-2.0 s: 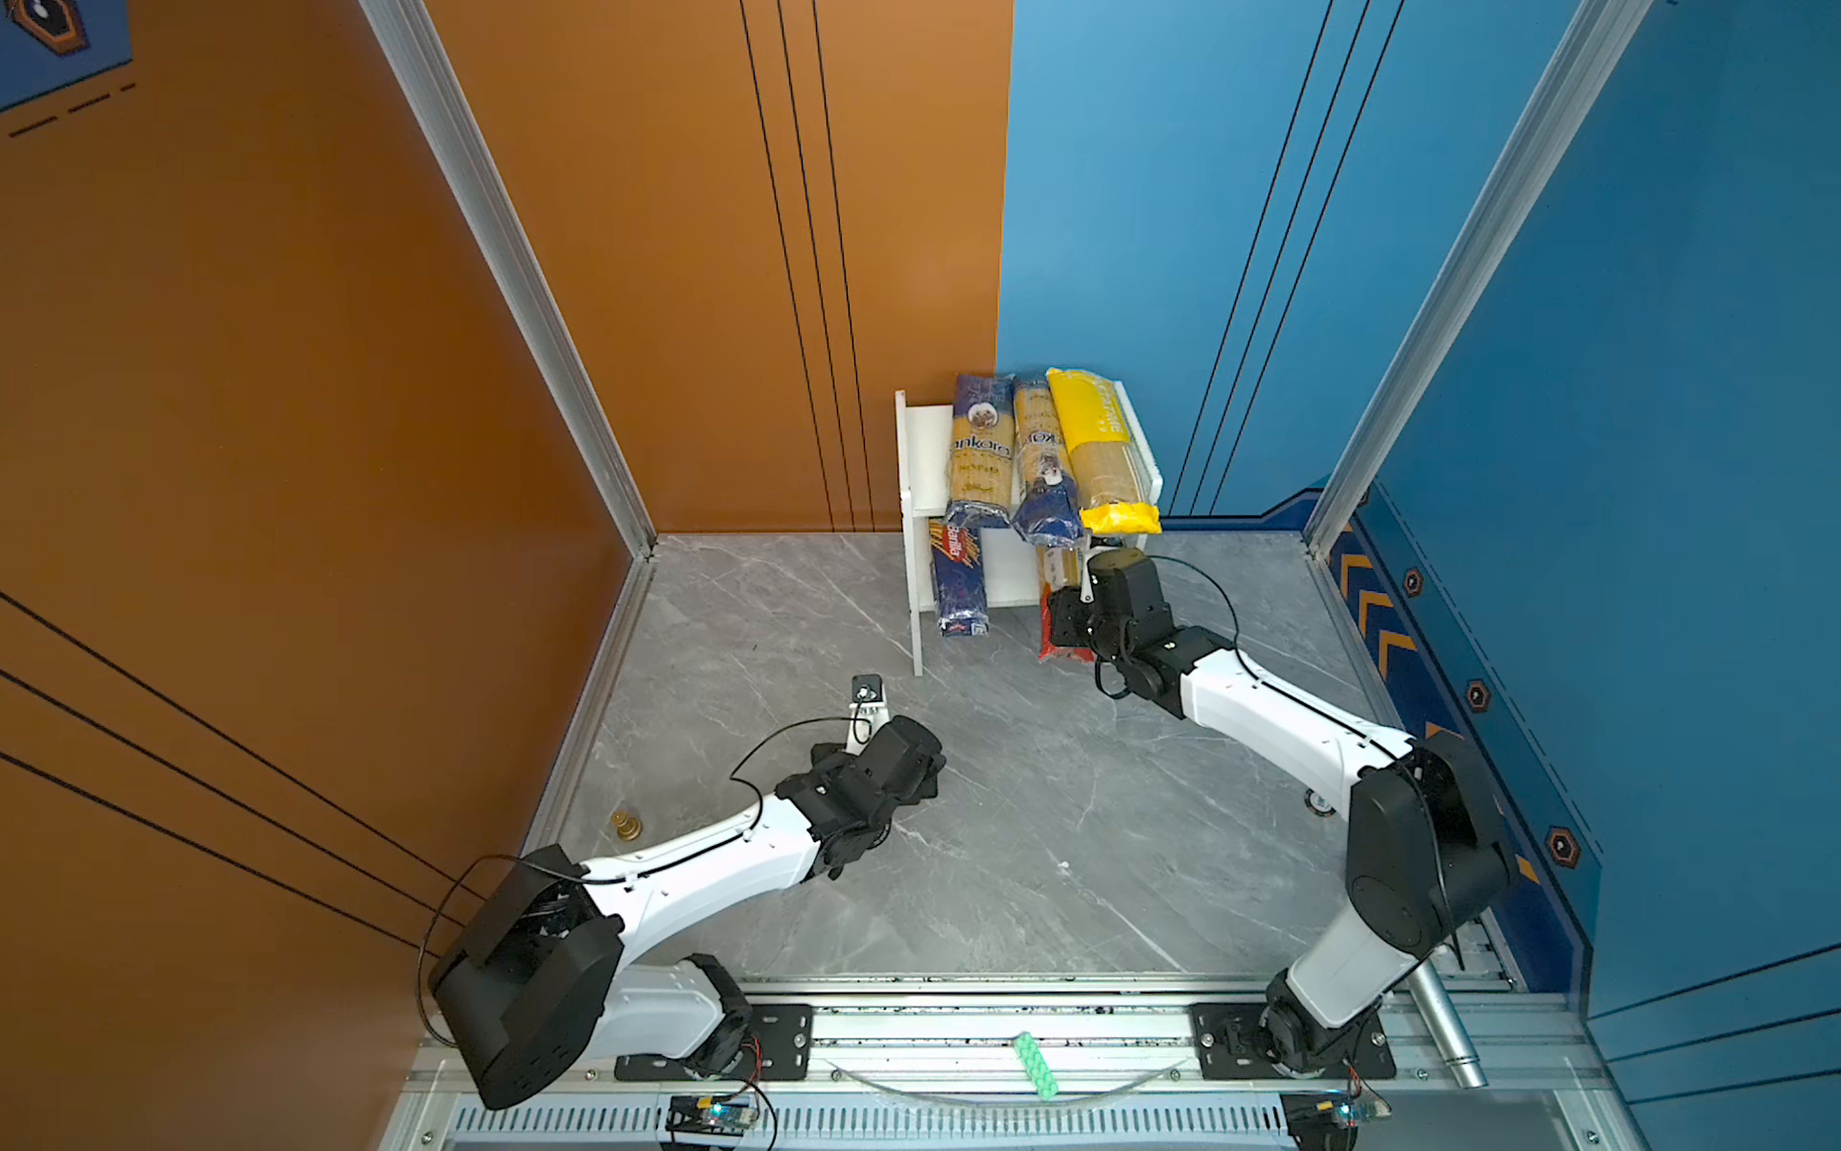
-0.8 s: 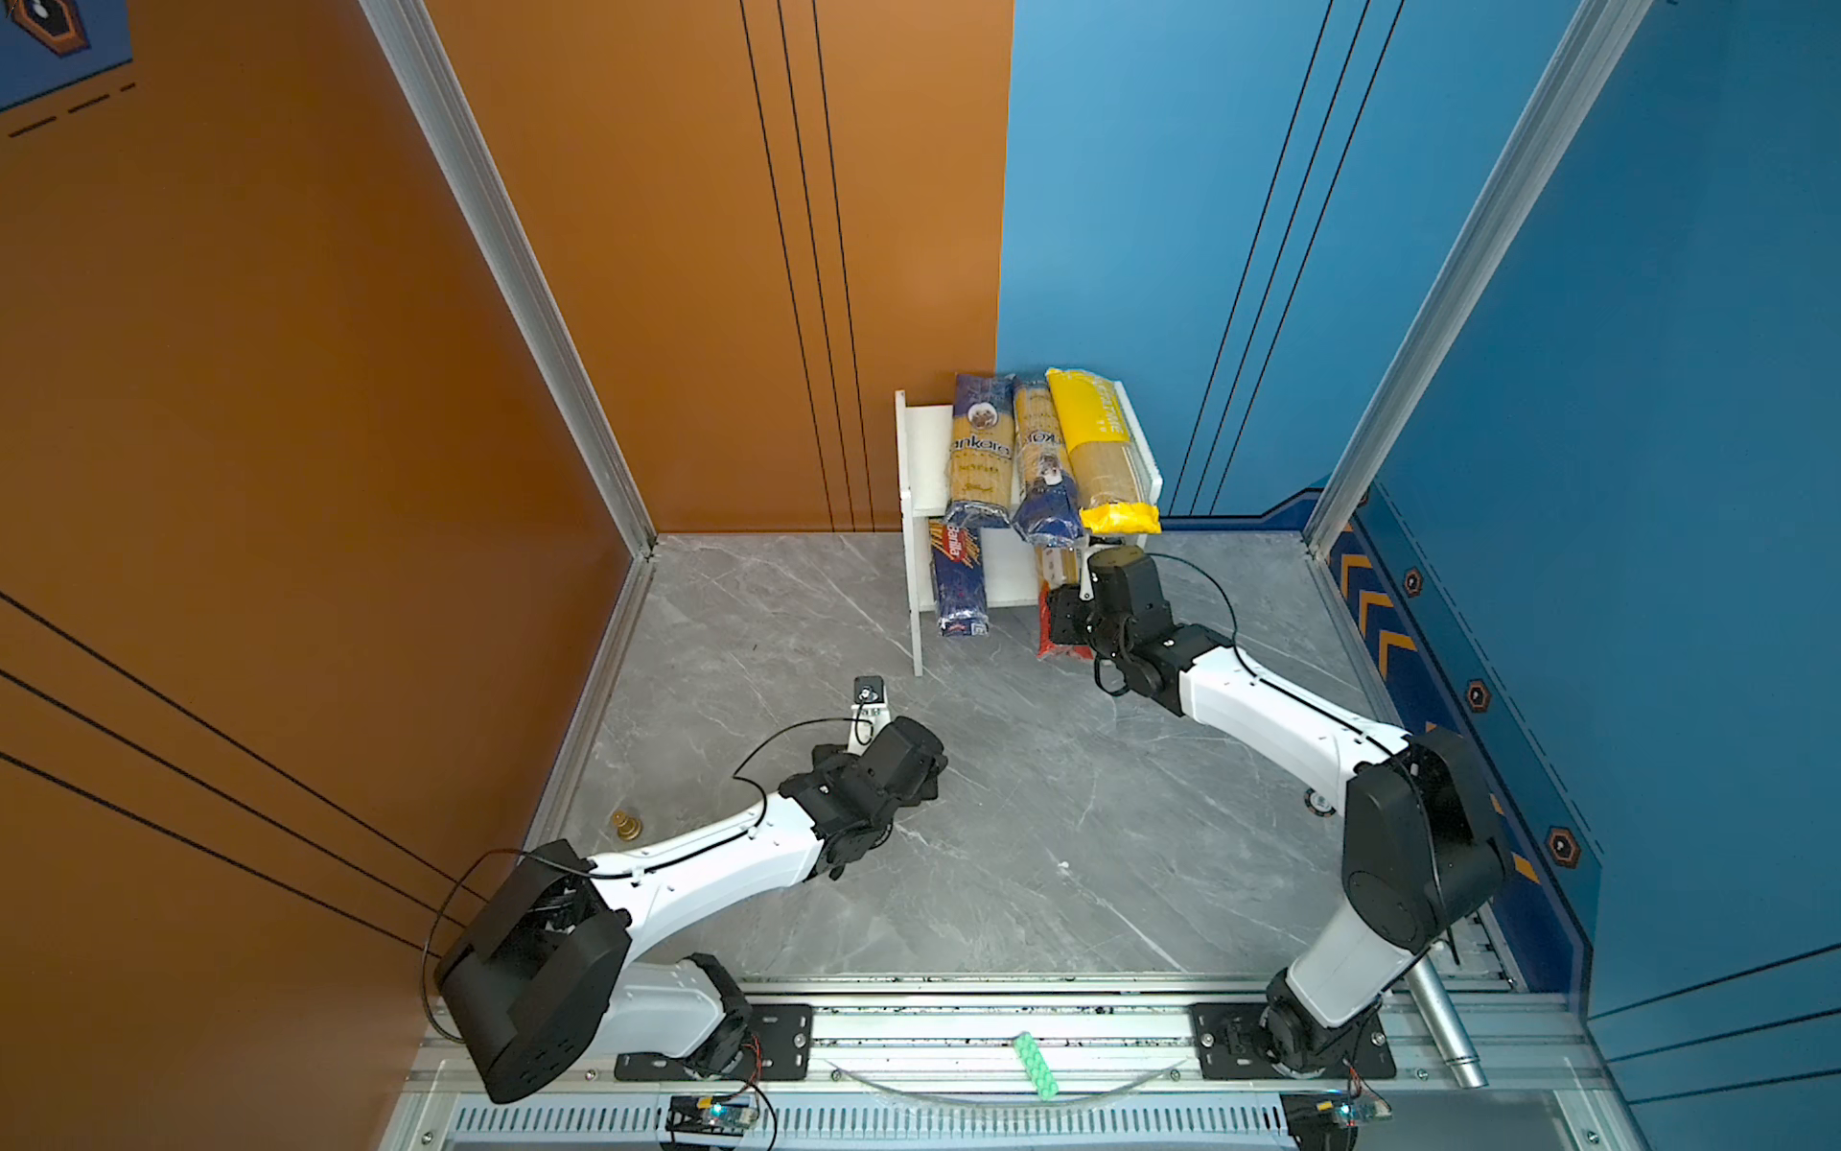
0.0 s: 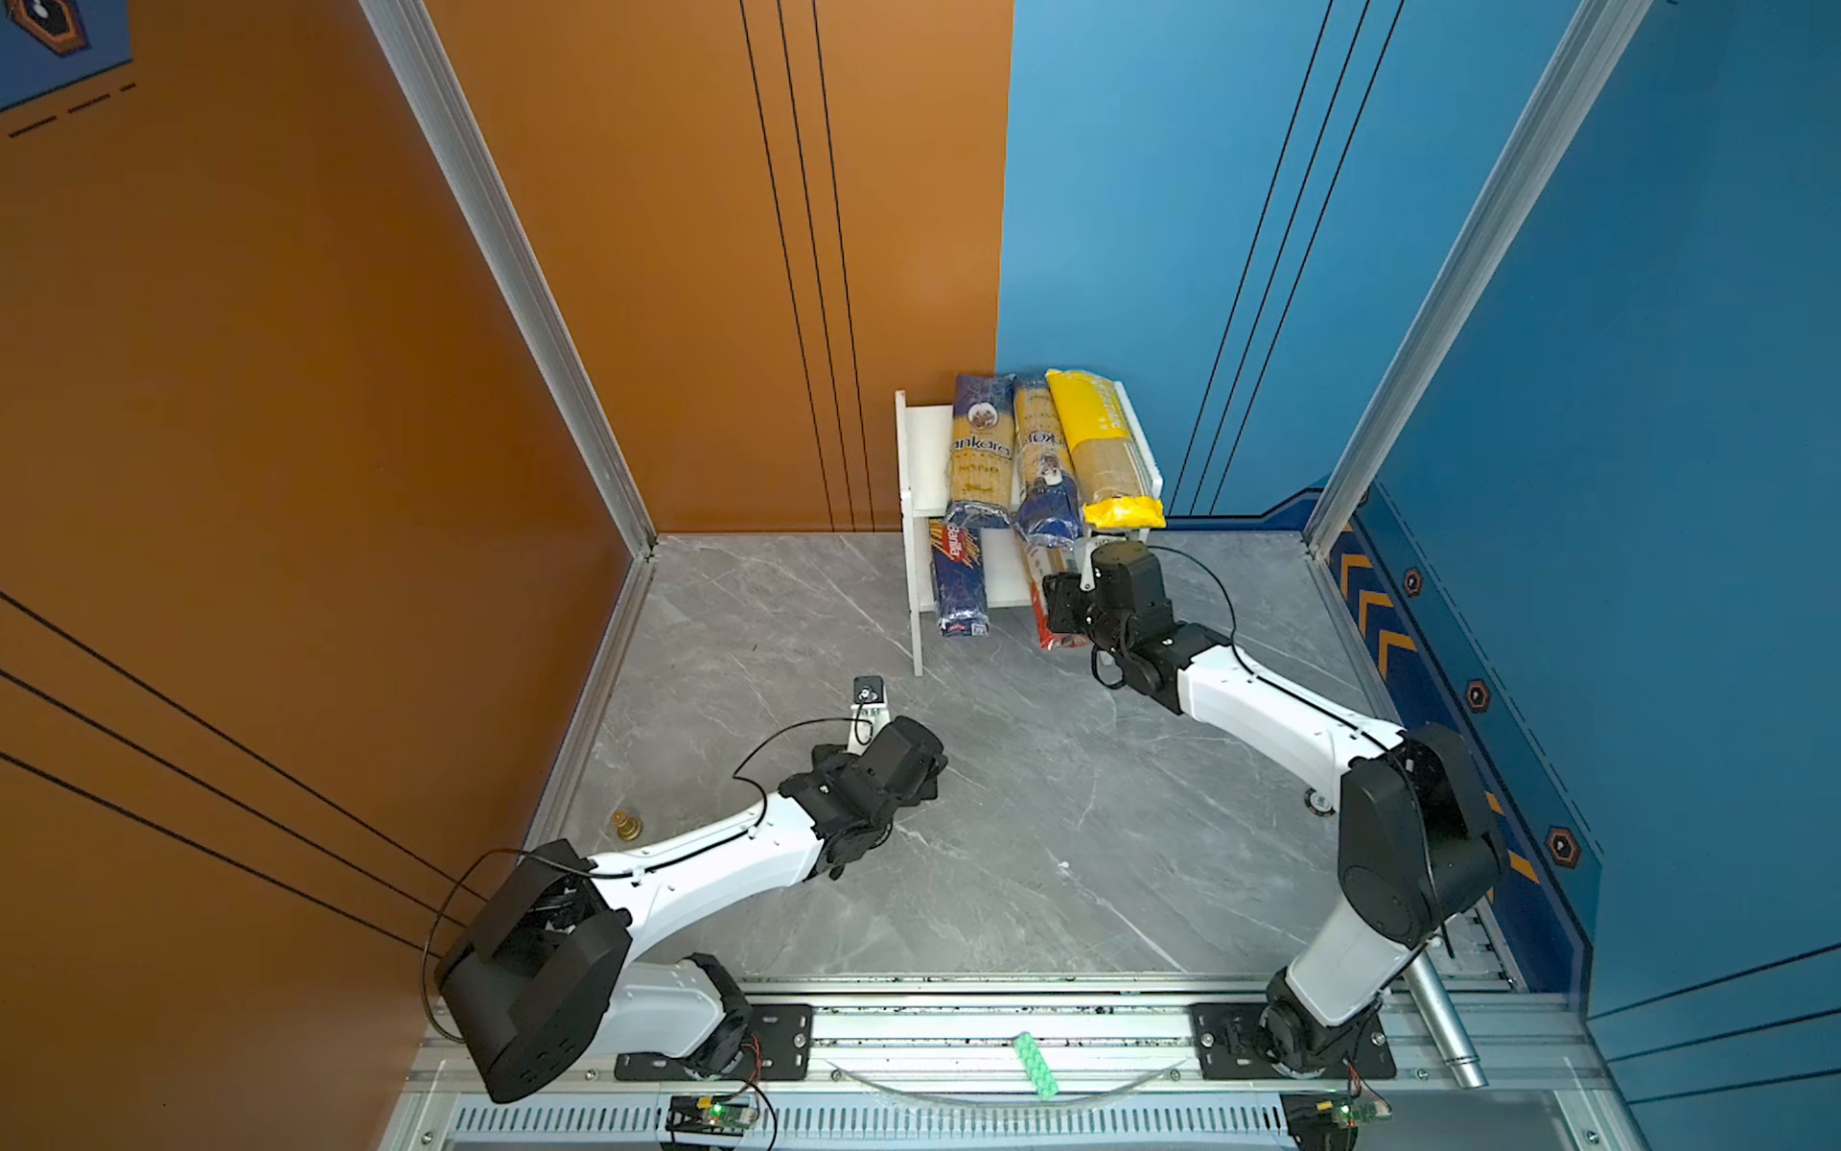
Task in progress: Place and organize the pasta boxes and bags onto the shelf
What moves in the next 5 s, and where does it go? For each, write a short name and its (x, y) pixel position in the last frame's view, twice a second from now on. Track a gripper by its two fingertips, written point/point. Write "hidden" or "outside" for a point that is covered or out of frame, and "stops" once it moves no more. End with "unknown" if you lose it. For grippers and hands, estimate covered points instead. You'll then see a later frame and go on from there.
robot's right gripper: (1048, 580)/(1071, 581) (1048, 576)/(1072, 578) (1044, 577)/(1076, 580) (1044, 580)/(1084, 582) (1061, 599)/(1104, 598) (1062, 623)/(1106, 619) (1066, 649)/(1109, 646) (1061, 653)/(1104, 650) (1057, 646)/(1099, 643) (1058, 639)/(1100, 637) (1058, 629)/(1100, 628)

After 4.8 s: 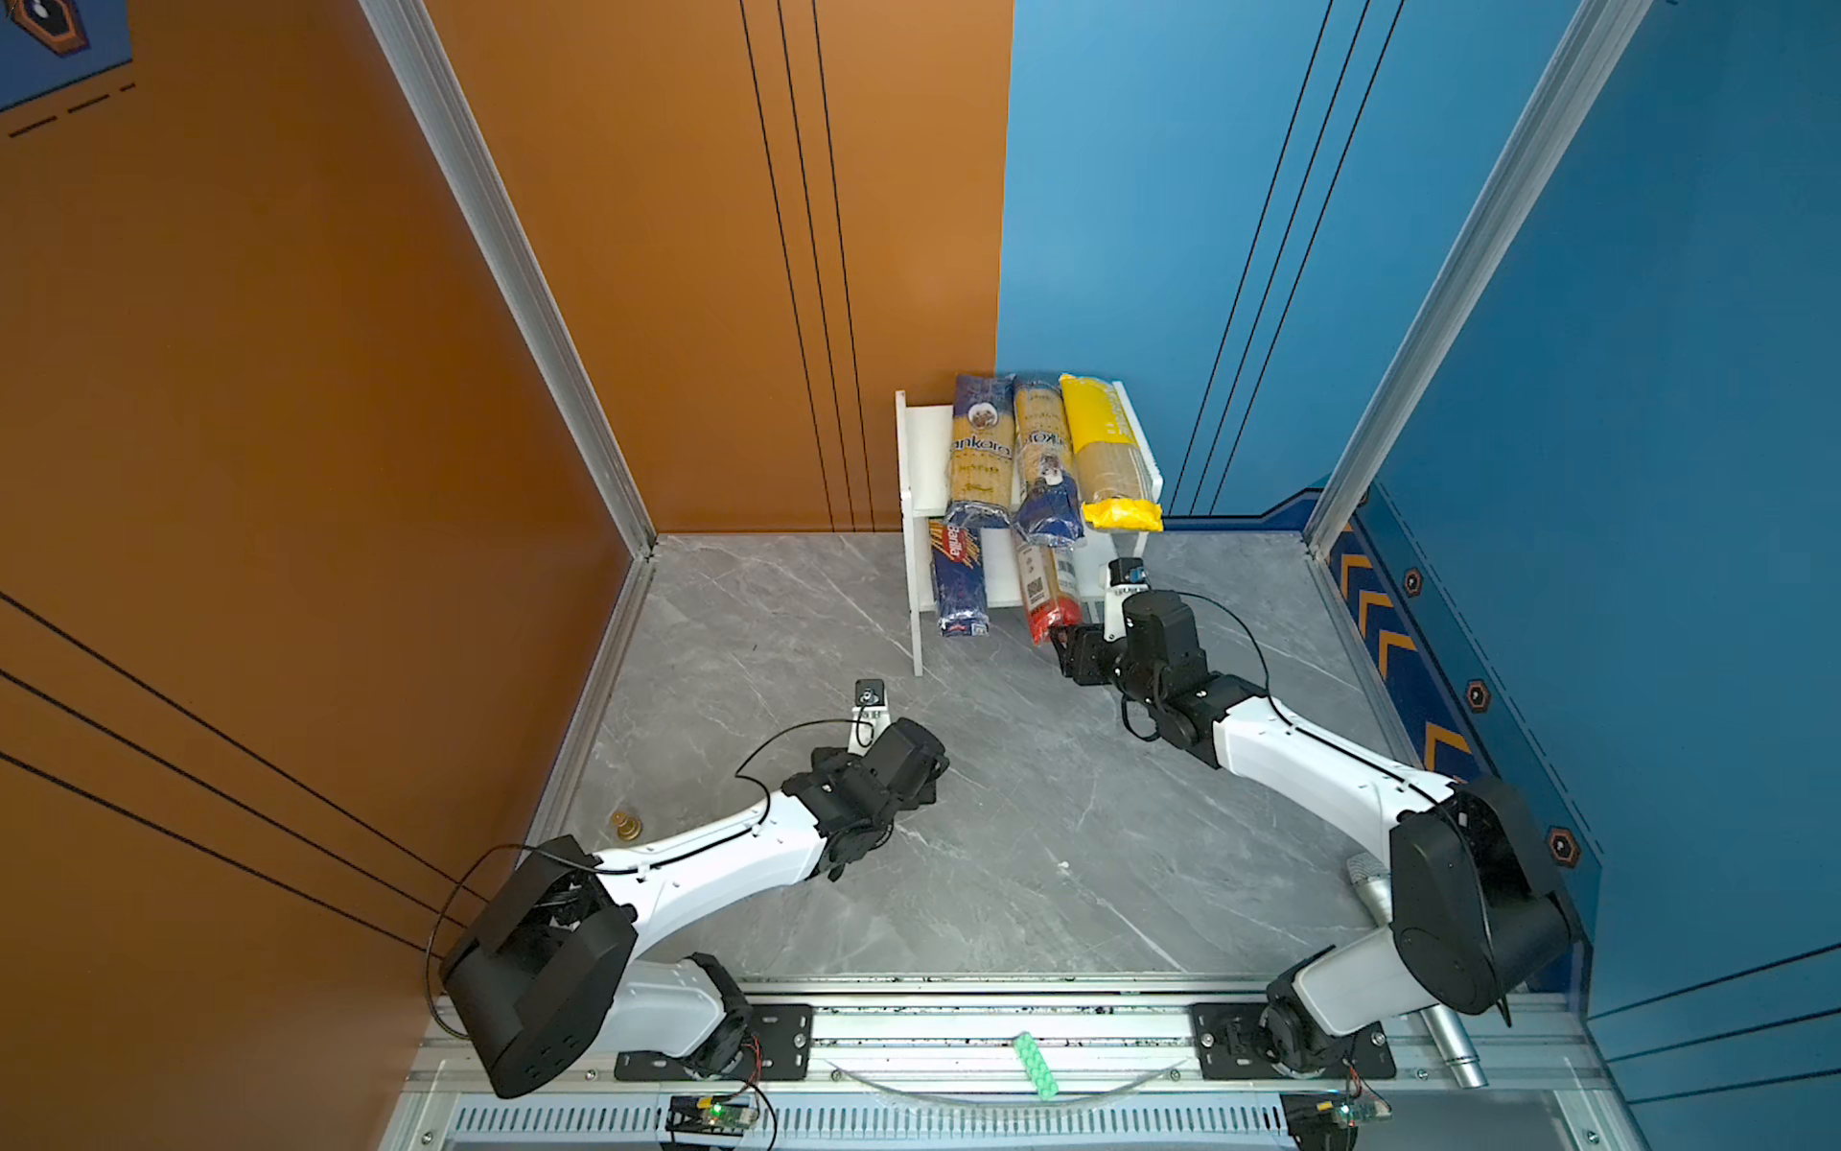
robot's left gripper: (844, 756)/(917, 754) (841, 758)/(914, 757) (833, 747)/(907, 746) (795, 698)/(873, 699) (698, 699)/(776, 689) (702, 706)/(775, 700) (711, 700)/(782, 697) (711, 697)/(782, 695) (712, 689)/(783, 687) (718, 732)/(788, 729) (716, 688)/(785, 684)
robot's right gripper: (1056, 631)/(1099, 630) (1056, 630)/(1101, 629) (1071, 646)/(1119, 640) (1138, 679)/(1189, 676) (1183, 689)/(1235, 692) (1201, 681)/(1255, 686) (1199, 685)/(1254, 690) stops

